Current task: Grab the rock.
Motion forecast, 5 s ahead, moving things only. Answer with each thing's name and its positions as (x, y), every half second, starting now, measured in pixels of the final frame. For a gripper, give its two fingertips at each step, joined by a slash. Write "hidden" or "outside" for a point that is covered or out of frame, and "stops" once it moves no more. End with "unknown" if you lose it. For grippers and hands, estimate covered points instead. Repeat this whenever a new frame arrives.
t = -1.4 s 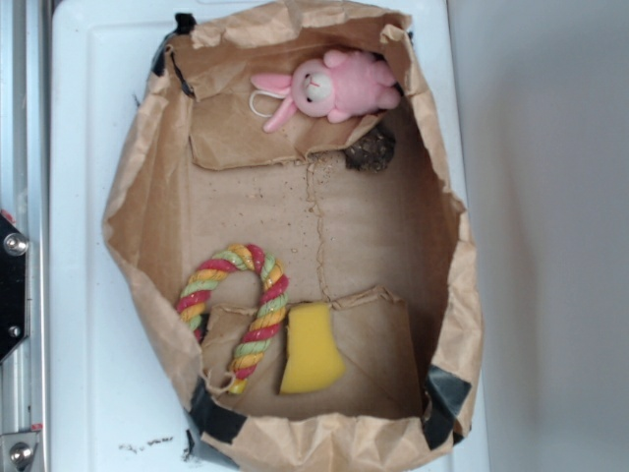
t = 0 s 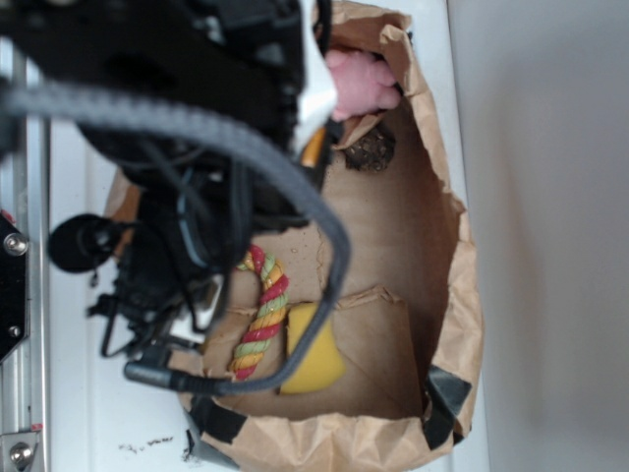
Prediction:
gripper: (214, 305)/(310, 177) (223, 294)/(319, 179) (232, 283)/(328, 181) (269, 239)/(357, 162) (282, 223)/(367, 163) (268, 234)/(349, 181) (272, 250)/(348, 203) (294, 260)/(371, 217) (300, 252)/(388, 207) (263, 250)/(358, 209) (273, 238)/(365, 199)

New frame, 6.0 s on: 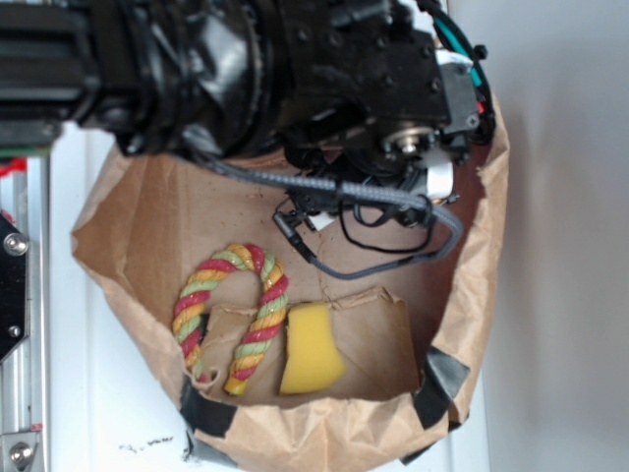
gripper: (329, 205)/(413, 167) (335, 200)/(417, 163) (346, 211)/(421, 172) (353, 211)/(420, 161) (350, 208)/(415, 157) (350, 202)/(413, 155) (352, 193)/(413, 153) (352, 190)/(412, 151) (345, 203)/(407, 145) (337, 217)/(403, 139) (329, 231)/(398, 133)

